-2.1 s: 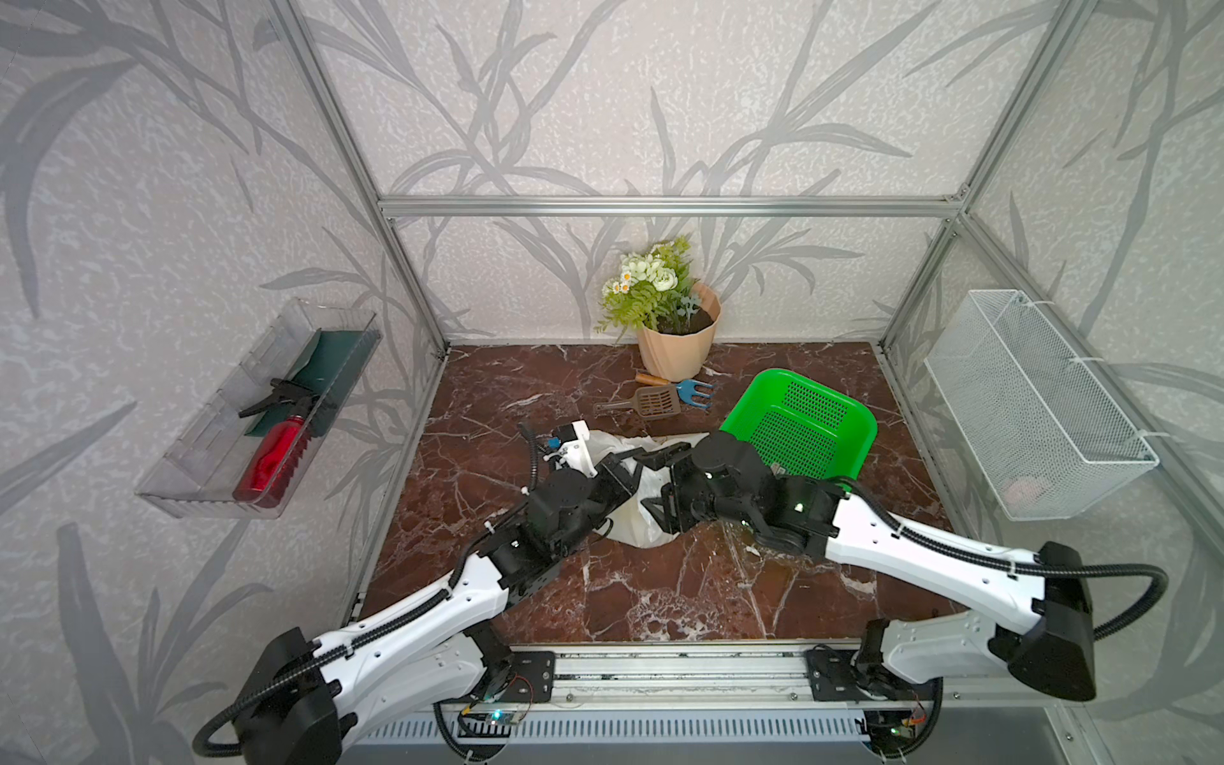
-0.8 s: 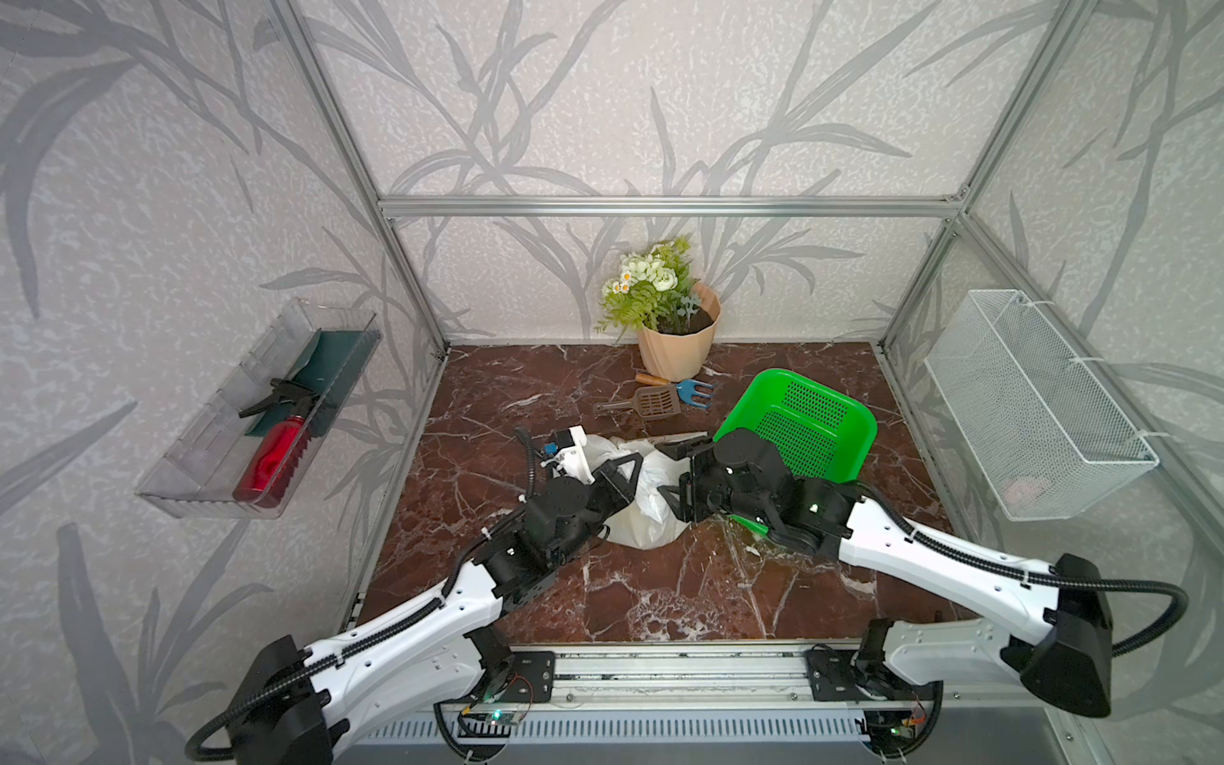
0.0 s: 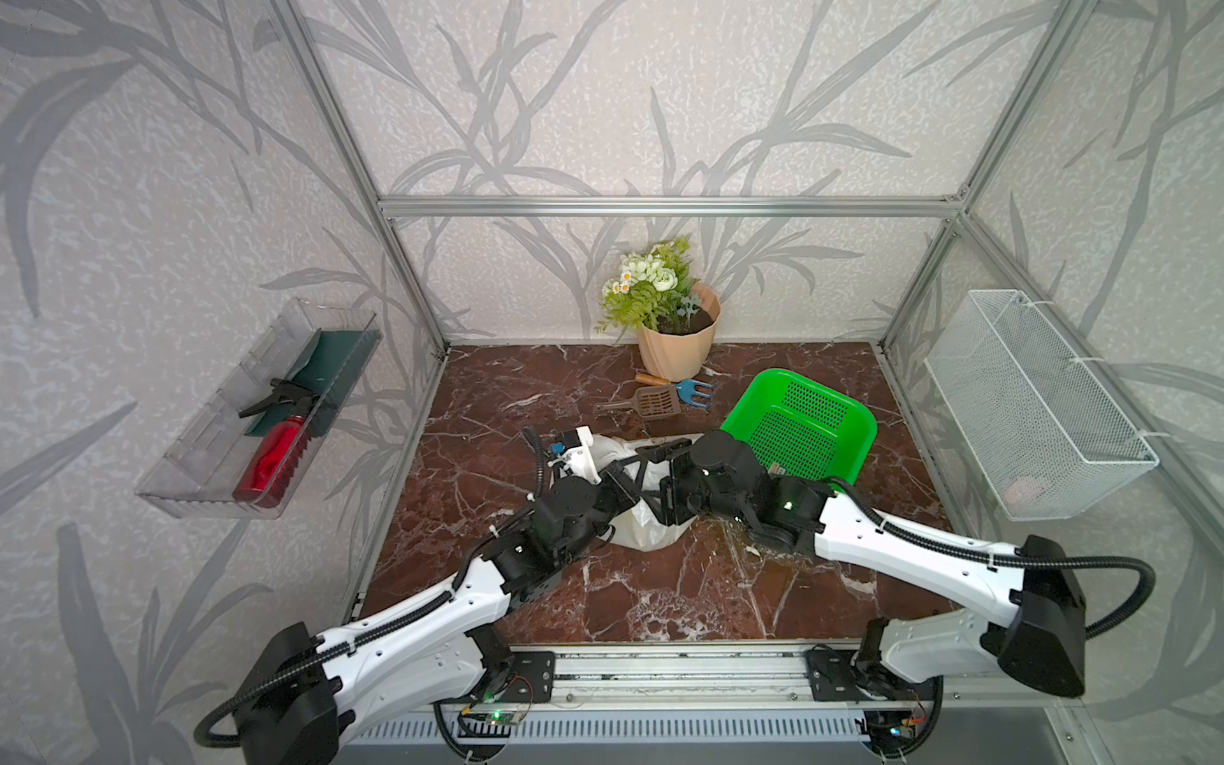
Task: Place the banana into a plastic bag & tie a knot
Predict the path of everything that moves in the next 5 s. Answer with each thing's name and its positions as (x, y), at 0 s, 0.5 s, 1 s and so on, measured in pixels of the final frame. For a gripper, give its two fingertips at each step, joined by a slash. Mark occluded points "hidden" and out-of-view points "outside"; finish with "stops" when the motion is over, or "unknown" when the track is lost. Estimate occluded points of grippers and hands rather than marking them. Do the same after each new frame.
translucent white plastic bag: (641, 490) (641, 490) (641, 490) (641, 490) (640, 489) (636, 488) (624, 488) (624, 491) (624, 494) stops
robot's left gripper: (644, 458)/(645, 458) (643, 459)/(643, 459) (642, 463)/(643, 463) (646, 465)/(646, 465) (647, 472)/(648, 472) (625, 473)/(654, 457) (571, 467)/(600, 437) (584, 452)/(611, 422) (606, 463)/(622, 445) (608, 482)/(608, 481) (586, 454)/(591, 446)
robot's right gripper: (640, 448)/(643, 488) (636, 451)/(638, 479) (635, 455)/(636, 474) (637, 454)/(638, 480) (640, 459)/(641, 472) (641, 464)/(641, 466) (620, 444)/(620, 445) (637, 446)/(637, 448) (626, 445)/(627, 446) (620, 444)/(620, 445) (614, 447)/(615, 448)

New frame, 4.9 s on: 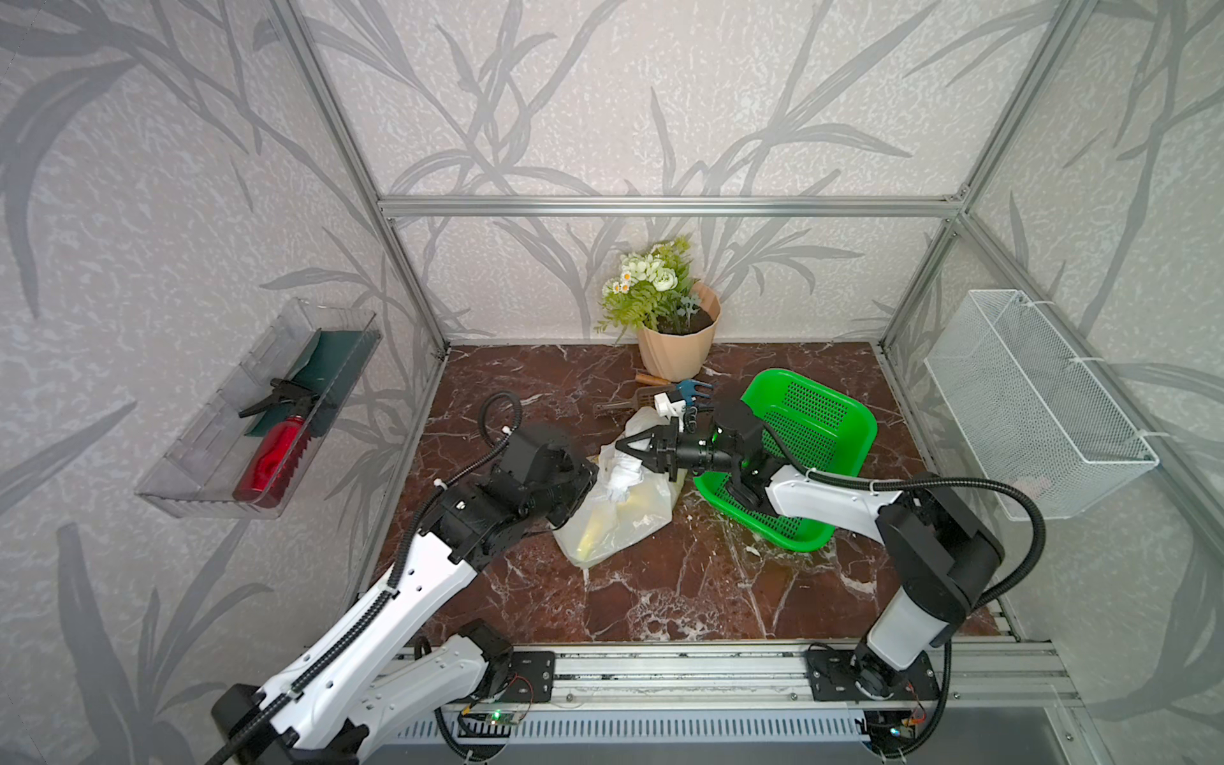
robot's left gripper: (591, 474)/(596, 467) (593, 450)/(605, 429) (607, 465)/(617, 443) (608, 475)/(615, 456) (613, 474)/(619, 456) (617, 474)/(622, 459) (618, 467)/(619, 466) (613, 473)/(614, 472) (606, 465)/(607, 464) (606, 453)/(607, 452) (606, 453)/(607, 452)
robot's right gripper: (617, 445)/(617, 445) (614, 456)/(614, 456) (613, 475)/(613, 476) (616, 476)/(616, 476) (618, 466)/(618, 467) (616, 471)/(616, 471) (615, 471)/(616, 471) (621, 473)/(622, 473) (625, 471)/(626, 471) (652, 483)/(657, 480) (622, 525)/(631, 517)

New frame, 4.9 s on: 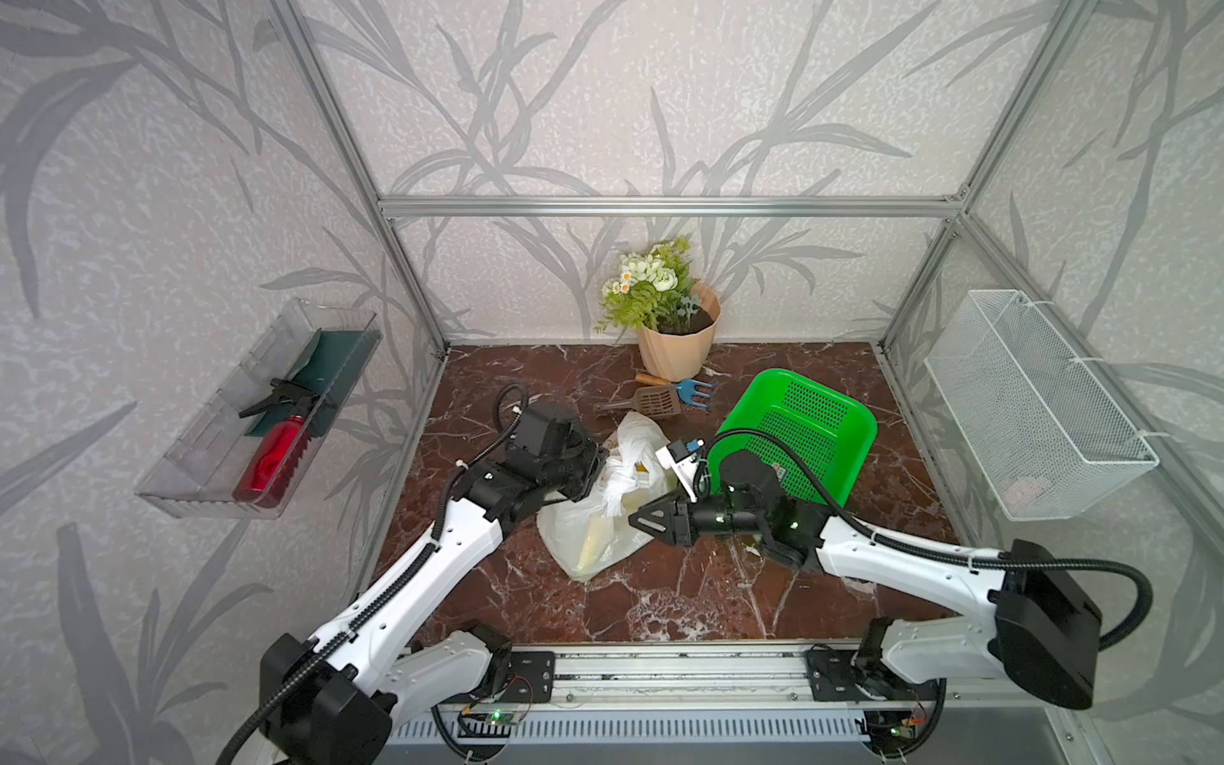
robot's right gripper: (630, 521)/(638, 514) (611, 517)/(620, 510) (607, 514)/(616, 505) (610, 511)/(611, 510) (620, 515)/(621, 514) (629, 517)/(651, 507) (638, 472)/(665, 493) (632, 464)/(653, 492) (624, 470)/(646, 497) (622, 471)/(629, 479) (613, 467)/(614, 468)

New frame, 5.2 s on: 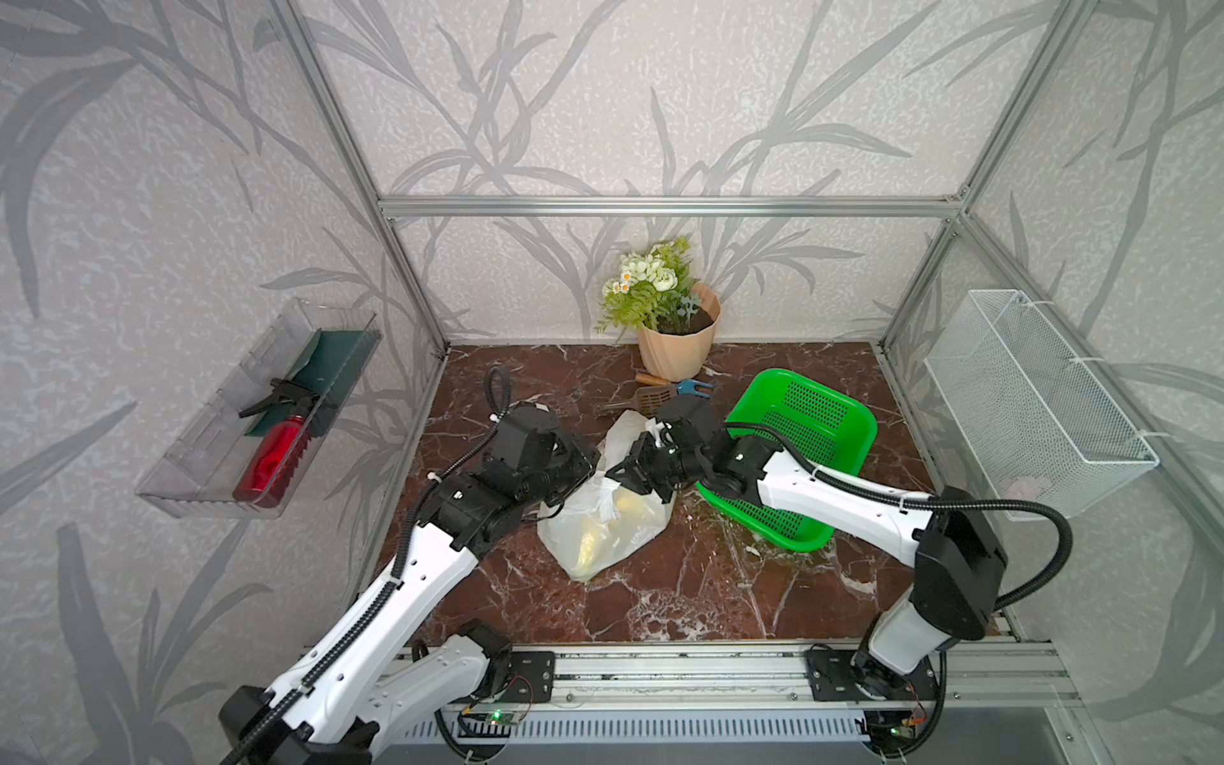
robot's left gripper: (595, 456)/(599, 453) (588, 465)/(592, 460) (604, 473)/(607, 470) (607, 482)/(619, 466) (612, 490)/(625, 472) (615, 488)/(625, 475) (613, 471)/(624, 459) (615, 470)/(616, 469) stops
robot's right gripper: (606, 476)/(607, 477) (600, 482)/(601, 483) (608, 488)/(609, 489) (613, 491)/(613, 492) (611, 496)/(611, 496) (611, 495)/(611, 495) (610, 491)/(610, 492) (611, 489)/(611, 490) (632, 499)/(640, 498) (624, 542)/(636, 525) (604, 521)/(613, 507)

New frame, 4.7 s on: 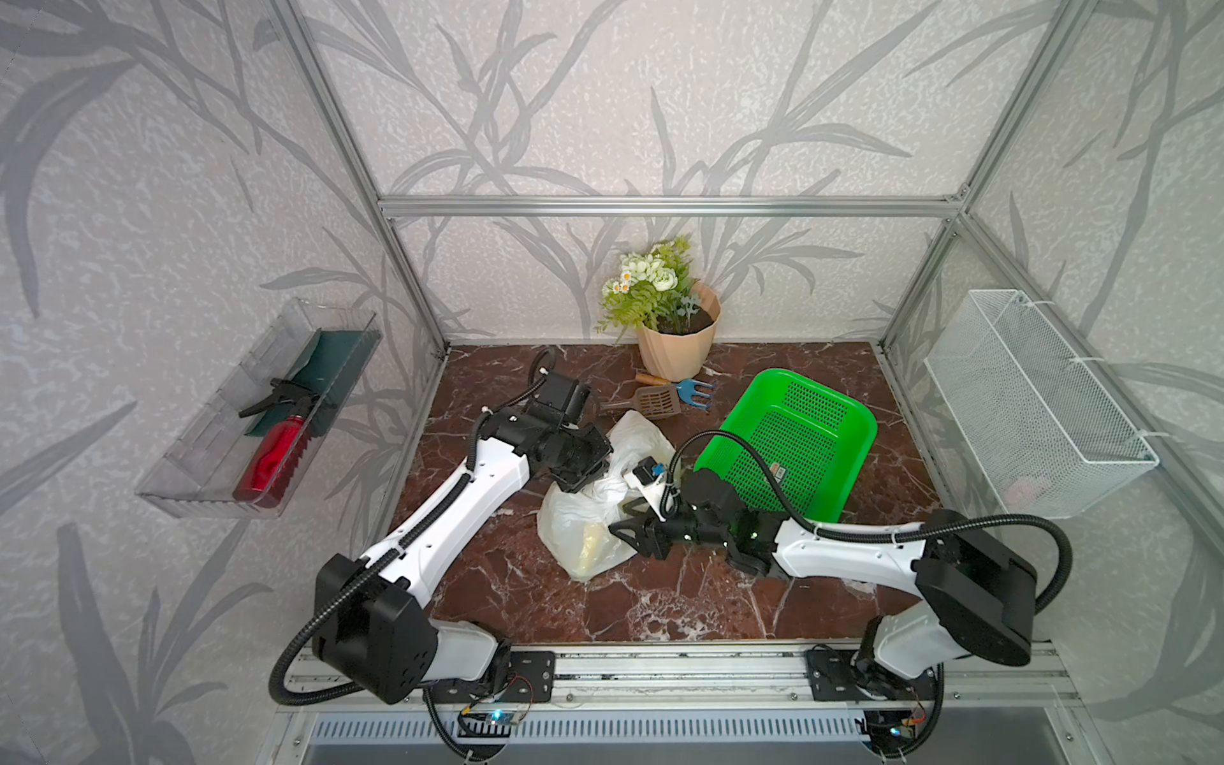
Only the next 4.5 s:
translucent white plastic bag: (602, 503) (607, 498) (612, 493) (625, 481) stops
robot's left gripper: (609, 469)/(610, 468) (608, 469)/(609, 468) (592, 408)/(592, 407) (599, 379)/(600, 378) (541, 404)/(576, 370) (457, 482)/(505, 449) (472, 472)/(519, 460) (470, 459)/(516, 447) stops
robot's right gripper: (610, 530)/(623, 511) (608, 514)/(609, 513) (643, 516)/(644, 515) (671, 535)/(674, 532) (693, 491)/(735, 468) (813, 476)/(867, 486) (767, 450)/(812, 442) (767, 454)/(810, 442) (779, 455)/(823, 448) (783, 445)/(829, 440)

